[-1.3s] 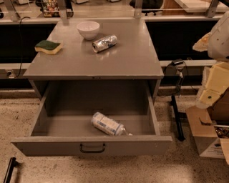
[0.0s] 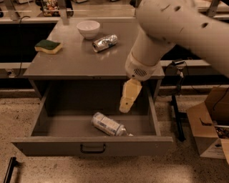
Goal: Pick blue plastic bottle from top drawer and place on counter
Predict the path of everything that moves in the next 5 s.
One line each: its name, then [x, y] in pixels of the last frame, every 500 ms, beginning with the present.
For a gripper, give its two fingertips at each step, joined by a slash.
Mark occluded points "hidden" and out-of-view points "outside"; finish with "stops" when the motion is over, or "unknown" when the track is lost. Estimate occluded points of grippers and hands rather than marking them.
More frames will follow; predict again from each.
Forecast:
robot gripper with yellow fingers: [123, 111]/[132, 61] [121, 112]/[129, 64] [120, 112]/[127, 69] [119, 113]/[125, 77] [112, 117]/[118, 88] [105, 122]/[111, 99] [103, 125]/[109, 106] [101, 128]/[106, 113] [101, 129]/[106, 117] [101, 128]/[106, 116] [102, 125]/[106, 113]

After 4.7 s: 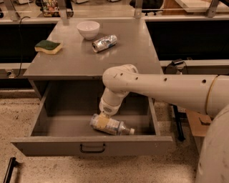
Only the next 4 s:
clear plastic bottle with blue label: [111, 126] [115, 118] [122, 103] [126, 85] [124, 71] [125, 62] [125, 56] [125, 54] [122, 56]
robot gripper with yellow fingers: [101, 128]/[106, 115] [105, 121]/[109, 108] [113, 107]/[117, 93] [117, 89]/[119, 75] [116, 74]/[117, 62] [116, 63]/[118, 52] [116, 57]/[118, 46] [116, 55]/[119, 44] [115, 55]/[118, 44]

